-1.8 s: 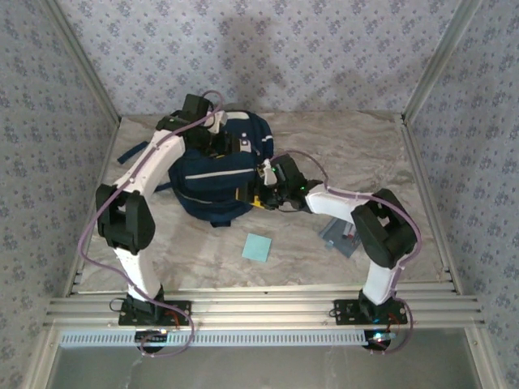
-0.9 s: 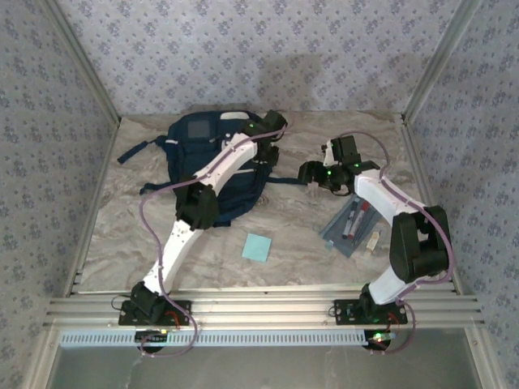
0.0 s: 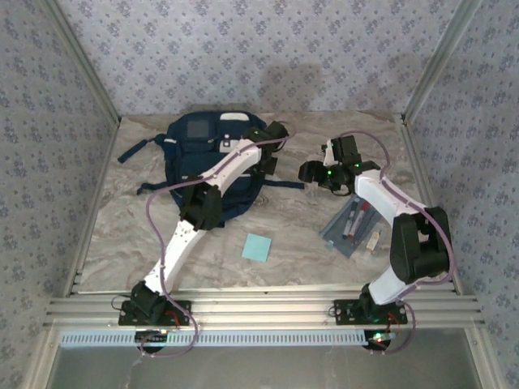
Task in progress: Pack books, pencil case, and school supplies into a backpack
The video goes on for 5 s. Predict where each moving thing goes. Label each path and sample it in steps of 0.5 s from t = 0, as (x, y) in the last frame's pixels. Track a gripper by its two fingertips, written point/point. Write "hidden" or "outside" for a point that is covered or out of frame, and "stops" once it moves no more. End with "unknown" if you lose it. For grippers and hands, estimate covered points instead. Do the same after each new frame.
left gripper: (270, 176)/(259, 173) (266, 156)/(262, 156) (264, 161)/(260, 161) (267, 169)/(258, 168) (262, 177)/(253, 175) (257, 178)/(250, 176) (253, 182)/(246, 181) (249, 184)/(244, 183) (246, 174)/(241, 174) (245, 160)/(241, 161) (245, 152)/(241, 153)
right gripper: (300, 169)/(299, 180) (293, 169)/(293, 179) (280, 175)/(282, 186) (282, 178)/(284, 189) (281, 179)/(284, 190) (278, 181)/(281, 192) (277, 183)/(280, 194) (277, 183)/(280, 195) (275, 185)/(279, 196) (269, 185)/(273, 196) (258, 183)/(262, 193)

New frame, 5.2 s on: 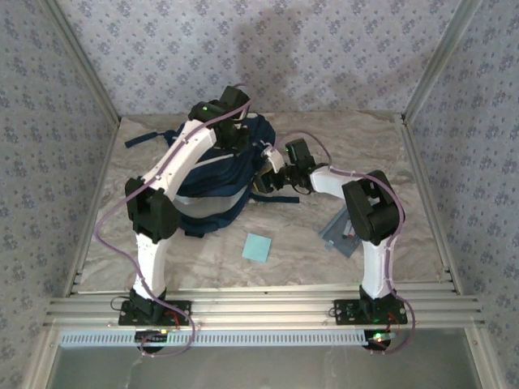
navy blue backpack: (214, 171) (213, 171) (211, 172) (211, 175) (212, 175) (213, 175) (215, 175) (218, 174) (220, 174) (223, 174) (225, 174)
right gripper: (253, 182)/(258, 191) (247, 174)/(251, 183) (242, 176)/(247, 185) (242, 184)/(246, 191) (240, 189)/(245, 196) (248, 186)/(251, 193) (253, 192)/(257, 199) (259, 198)/(262, 206) (262, 197)/(264, 206) (261, 187)/(263, 195) (260, 180)/(262, 189)

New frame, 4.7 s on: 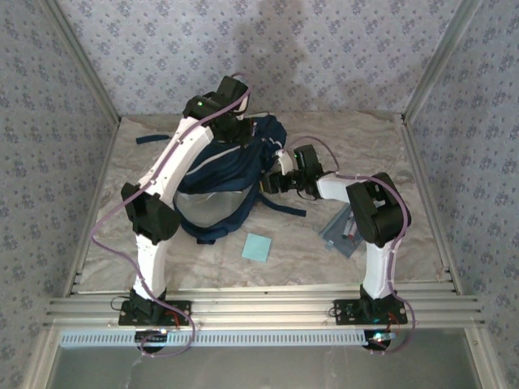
left gripper: (250, 142)/(246, 143) (250, 142)/(246, 143) (250, 142)/(246, 144) (253, 148)/(248, 150) (255, 162)/(251, 163) (257, 175)/(253, 176) (262, 181)/(257, 182) (267, 188)/(262, 188) (268, 185)/(263, 186) (268, 182)/(264, 183) (268, 180)/(263, 181)
right gripper: (260, 182)/(262, 191) (259, 179)/(262, 187) (261, 176)/(264, 184) (265, 186)/(268, 193) (257, 200)/(260, 207) (255, 204)/(257, 210) (264, 200)/(265, 208) (272, 196)/(273, 205) (274, 199)/(277, 209) (272, 202)/(277, 212) (270, 202)/(276, 213)

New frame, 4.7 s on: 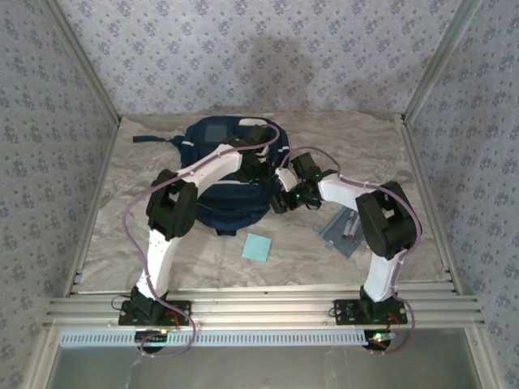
left gripper: (268, 182)/(264, 182) (267, 179)/(262, 180) (266, 177)/(261, 178) (264, 174)/(260, 176) (267, 170)/(263, 174) (270, 166)/(267, 171) (271, 160)/(269, 169) (269, 163)/(268, 176) (260, 206)/(257, 217) (255, 212)/(249, 218) (252, 216)/(247, 218)
right gripper: (269, 203)/(275, 213) (271, 202)/(276, 213) (272, 202)/(277, 213) (273, 202)/(278, 212) (259, 208)/(264, 219) (245, 214)/(250, 225) (245, 210)/(248, 222) (262, 195)/(262, 207) (266, 188)/(263, 199) (271, 183)/(268, 193) (266, 187)/(264, 195)

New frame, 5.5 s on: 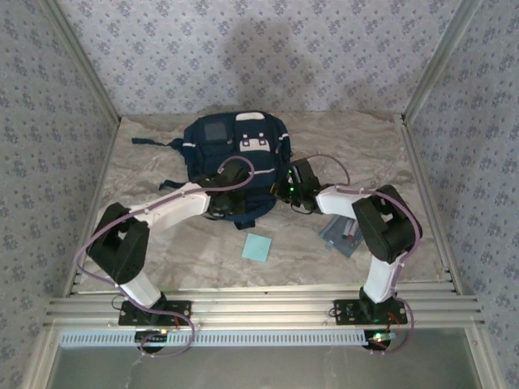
navy blue backpack: (238, 165) (247, 160) (252, 162) (256, 162) (256, 160) (257, 160) (261, 161) (263, 161) (263, 161) stops
left gripper: (243, 209)/(241, 212) (241, 203)/(239, 207) (261, 202)/(259, 206) (278, 200)/(277, 205) (284, 200)/(283, 204) (267, 196)/(265, 201) (240, 185)/(238, 190) (233, 176)/(233, 182) (237, 163)/(237, 174) (254, 158)/(256, 170) (253, 152)/(255, 163)
right gripper: (273, 186)/(271, 193) (289, 173)/(287, 180) (290, 175)/(287, 183) (291, 179)/(287, 188) (291, 186)/(287, 193) (295, 188)/(291, 194) (299, 190)/(295, 196) (296, 187)/(293, 194) (298, 168)/(295, 179) (305, 159)/(303, 171) (294, 173)/(293, 183)

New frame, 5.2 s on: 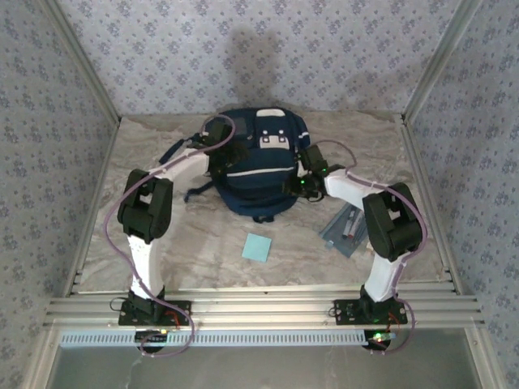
navy blue backpack: (257, 161) (255, 163) (253, 164) (251, 164) (249, 163) (250, 163) (248, 162) (246, 161) (247, 163) (249, 165) (252, 168)
left gripper: (246, 148)/(247, 159) (266, 152)/(265, 165) (284, 162)/(281, 173) (293, 187)/(283, 184) (289, 189)/(280, 185) (285, 187)/(276, 184) (281, 188)/(272, 185) (277, 186)/(271, 184) (275, 184)/(270, 183) (276, 186)/(272, 185) (278, 189)/(273, 188)
right gripper: (284, 183)/(283, 192) (299, 166)/(297, 175) (312, 154)/(309, 164) (317, 163)/(314, 173) (317, 163)/(314, 173) (315, 162)/(312, 172) (308, 156)/(305, 166) (296, 150)/(295, 159) (289, 153)/(288, 160) (289, 156)/(289, 163) (291, 159)/(290, 165)

